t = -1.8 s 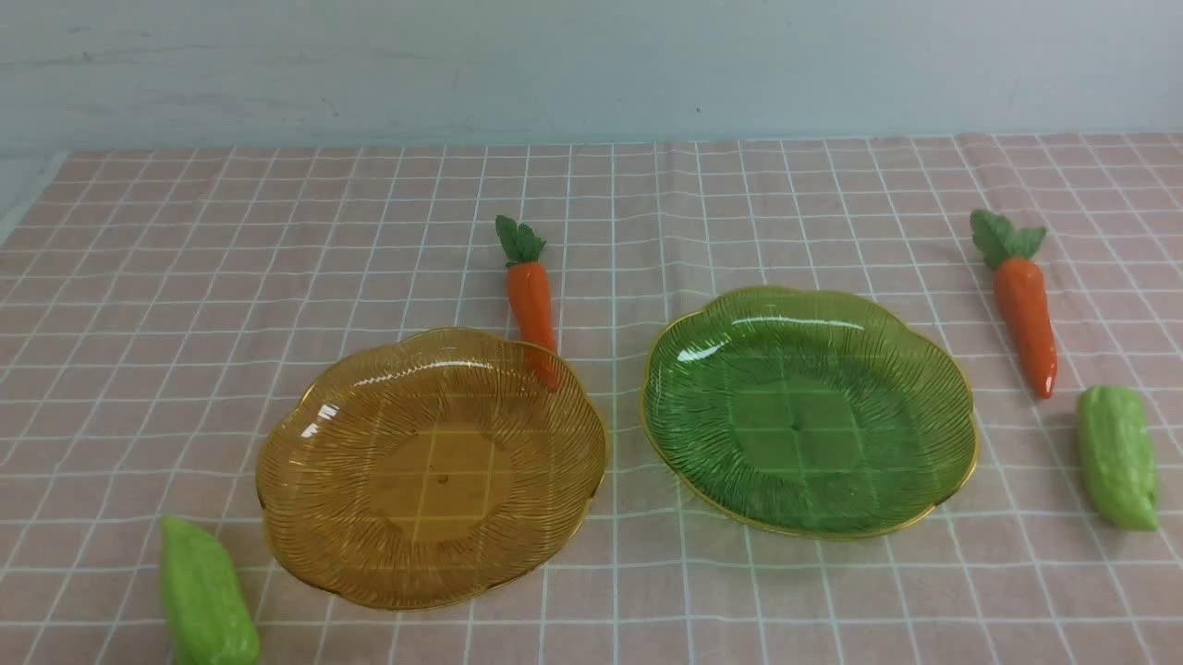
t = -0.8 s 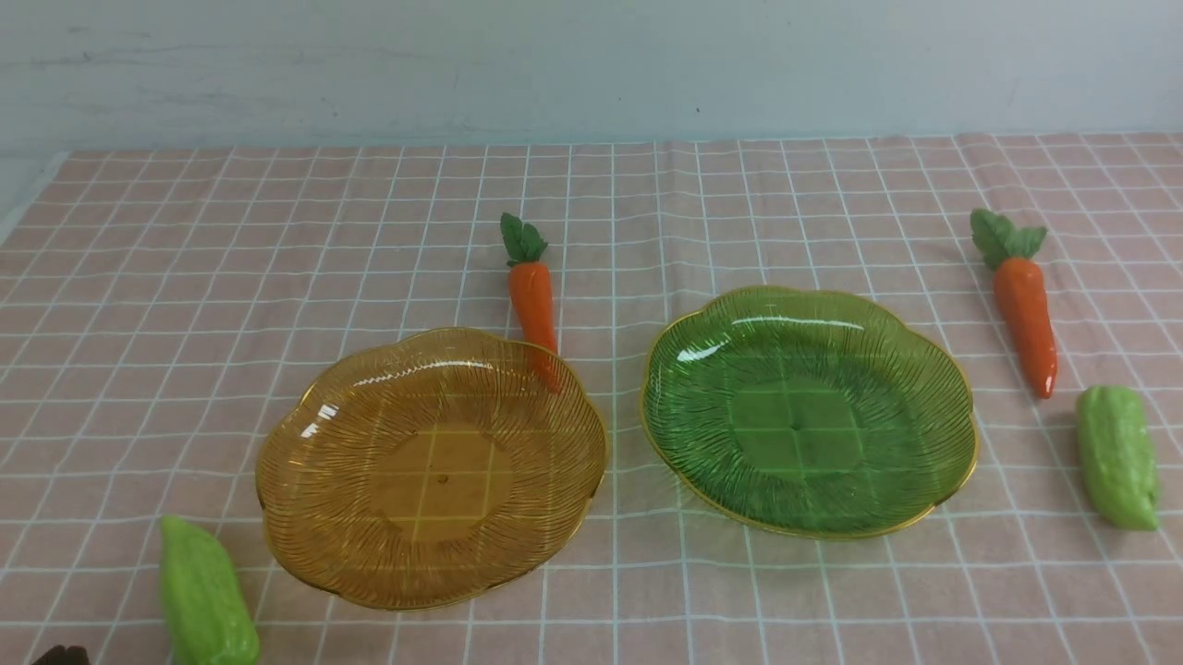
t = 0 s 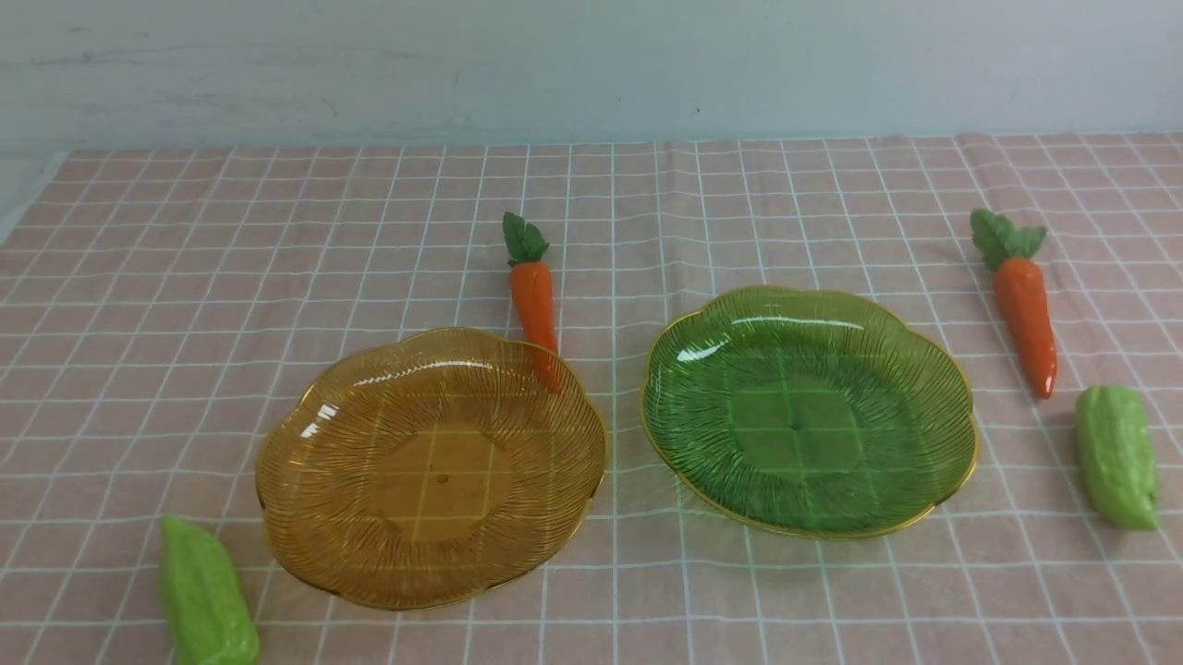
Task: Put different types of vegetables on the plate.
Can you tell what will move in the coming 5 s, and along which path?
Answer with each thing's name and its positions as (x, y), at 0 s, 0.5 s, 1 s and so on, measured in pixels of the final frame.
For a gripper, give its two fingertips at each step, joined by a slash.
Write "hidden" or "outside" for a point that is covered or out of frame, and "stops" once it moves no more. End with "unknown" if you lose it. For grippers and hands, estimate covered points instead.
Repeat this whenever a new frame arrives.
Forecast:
green gourd: (207, 595) (207, 595) (201, 594) (195, 594) (189, 593) (258, 521) (327, 449) (369, 473) (381, 480) stops
green gourd: (1116, 456) (1116, 456) (1116, 456) (1116, 456) (1116, 456) (1116, 456) (1116, 456) (1132, 451) (874, 286) (560, 410) (512, 424)
robot's left gripper: outside (122, 588)/(123, 588) (159, 593)/(163, 591) (148, 606)/(228, 571) (169, 623)/(216, 602) (136, 473)/(183, 462) (312, 453)/(367, 451) (328, 386)/(369, 385) (313, 304)/(313, 304) (321, 322)/(322, 322) (385, 311)/(395, 311)
robot's right gripper: outside outside outside outside outside outside (1104, 413)/outside (1099, 434)/(1163, 436) (672, 340)/(723, 343) (498, 439)/(548, 439) (503, 418)/(563, 416)

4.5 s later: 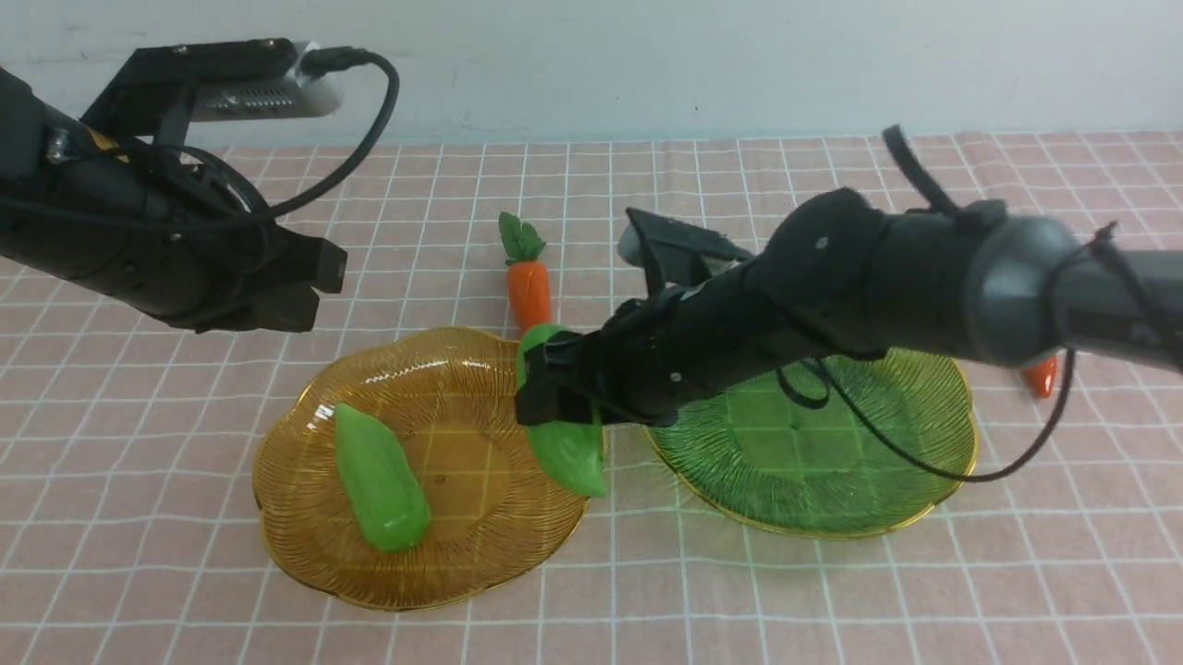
green gourd: (560, 410) (512, 424) (464, 438) (425, 449) stops
orange carrot: (530, 299) (530, 299) (530, 299) (535, 297) (555, 286) (592, 296) (654, 340) (716, 383) (758, 400) stops
orange carrot: (1018, 297) (1018, 297) (1018, 297) (1018, 297) (1018, 297) (1018, 297) (1018, 297) (1018, 297) (1017, 297) (957, 249) (884, 305)
robot's left gripper: (321, 322)/(322, 322) (385, 311)/(395, 311) (469, 260)/(478, 259) (518, 260)/(560, 261) (528, 320)/(576, 318) (581, 247)/(605, 243) (713, 262)/(741, 261) (714, 346)/(784, 342) (739, 232)/(740, 232) (654, 199)/(654, 199) (469, 292)/(469, 292)
robot's right gripper: (498, 439)/(548, 439) (503, 418)/(563, 416) (790, 236)/(798, 234) (947, 178)/(947, 178) (944, 188)/(944, 188) (971, 189)/(971, 188) outside (1024, 296)/(1095, 306) (1010, 349)/(1031, 353) (996, 245)/(1019, 250) (885, 374)/(909, 374)

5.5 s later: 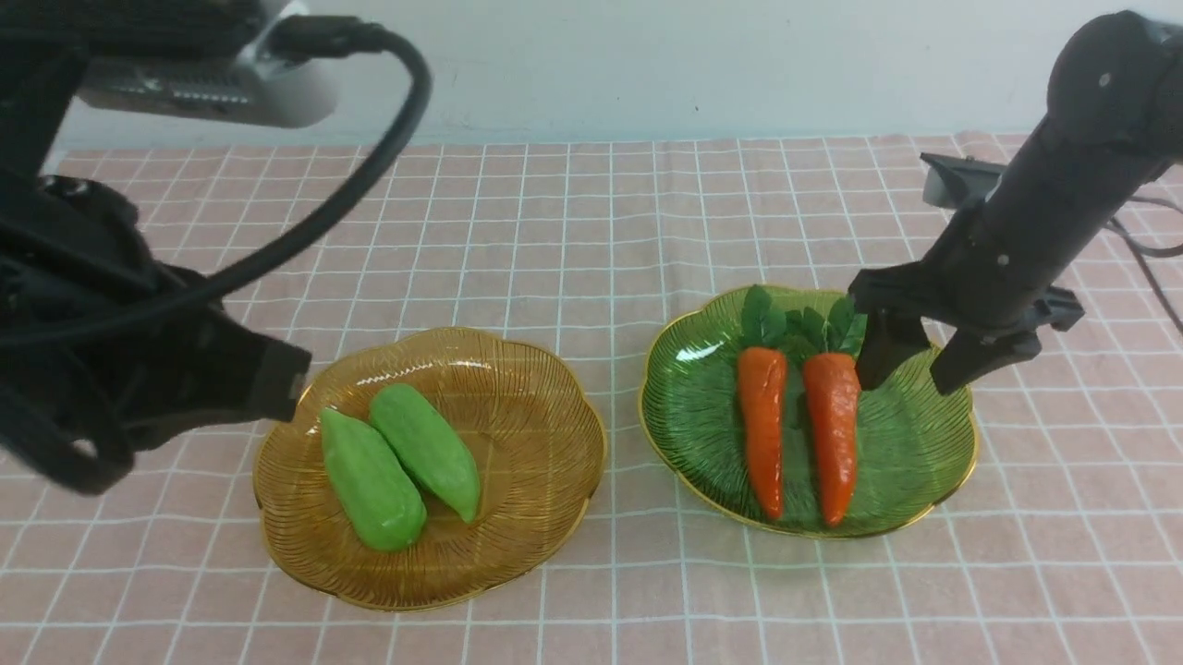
robot's left gripper: (296, 388)/(296, 388) (102, 476)/(102, 476) (147, 463)/(147, 463) (66, 503)/(66, 503) (35, 508)/(35, 508) outside (48, 648)/(48, 648) outside stops
robot's right gripper: (863, 389)/(925, 393) (1168, 128)/outside outside outside outside outside outside outside outside outside outside

